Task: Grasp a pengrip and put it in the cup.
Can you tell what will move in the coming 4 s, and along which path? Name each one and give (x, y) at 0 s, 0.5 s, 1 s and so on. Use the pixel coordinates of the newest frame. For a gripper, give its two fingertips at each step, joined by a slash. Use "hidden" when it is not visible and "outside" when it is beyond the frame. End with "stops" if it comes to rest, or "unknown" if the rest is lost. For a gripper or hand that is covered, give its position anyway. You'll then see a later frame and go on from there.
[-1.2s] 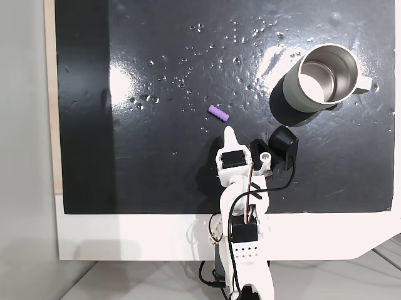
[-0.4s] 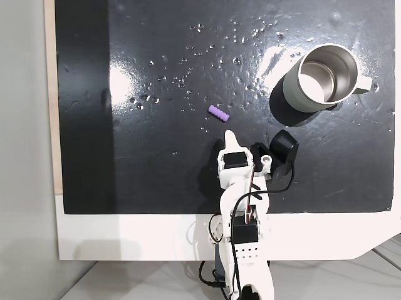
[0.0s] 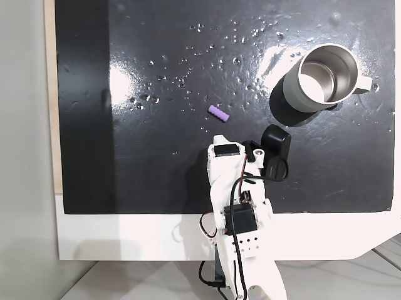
purple pen grip: (219, 113) hidden hidden hidden hidden hidden (270, 101) (321, 83) (337, 68)
white robot gripper: (218, 136)/(219, 141) (220, 123)/(218, 134) (221, 110)/(217, 127) (221, 106)/(217, 122) (221, 108)/(217, 119) (230, 107)/(227, 115) (273, 98)/(269, 106) (325, 79)/(320, 87) (341, 65)/(335, 73)

